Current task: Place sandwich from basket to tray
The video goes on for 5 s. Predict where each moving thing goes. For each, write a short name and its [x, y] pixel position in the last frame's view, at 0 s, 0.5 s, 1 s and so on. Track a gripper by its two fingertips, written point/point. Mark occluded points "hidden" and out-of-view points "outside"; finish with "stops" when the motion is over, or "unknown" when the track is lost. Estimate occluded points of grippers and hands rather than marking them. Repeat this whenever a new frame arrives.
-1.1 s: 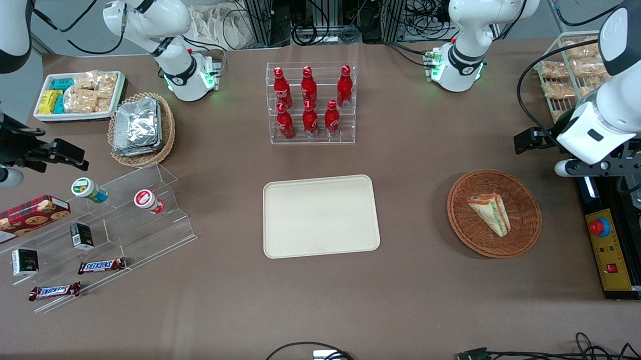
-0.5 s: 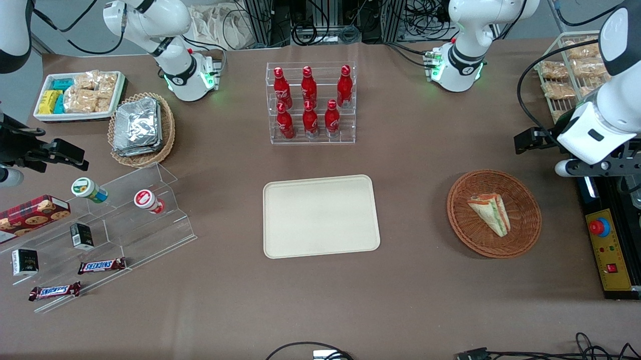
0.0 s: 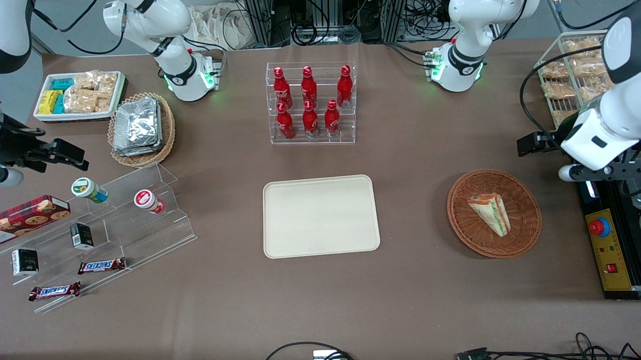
wrapped triangular sandwich: [491, 213] [491, 213] [491, 213] [491, 213] [491, 213] [491, 213] [491, 213] [491, 211] [489, 202] [469, 191] [421, 184]
gripper: [521, 153]/[560, 151] [506, 172]/[541, 167] [488, 190]/[517, 175] [495, 201]/[521, 185] [495, 210]/[519, 194] [490, 217]/[513, 201] [483, 217]/[505, 201] [484, 213]/[498, 203] [493, 205]/[501, 200] [462, 190]/[472, 187] [413, 177]/[423, 177]

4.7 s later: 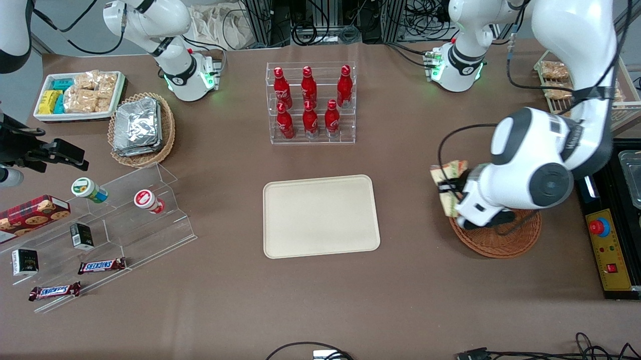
wrapped triangular sandwich: [450, 186] [403, 183] [369, 191] [361, 197] [357, 199] stops
gripper: [442, 184]/[452, 182] [394, 179]/[404, 179] [360, 187]/[369, 188] [351, 194]/[360, 195] [344, 197]/[366, 199] [351, 213]/[378, 214] [413, 211]/[446, 209] [493, 166]/[532, 164] [518, 154]/[558, 153] [515, 148]/[554, 148] [515, 148]/[556, 147]

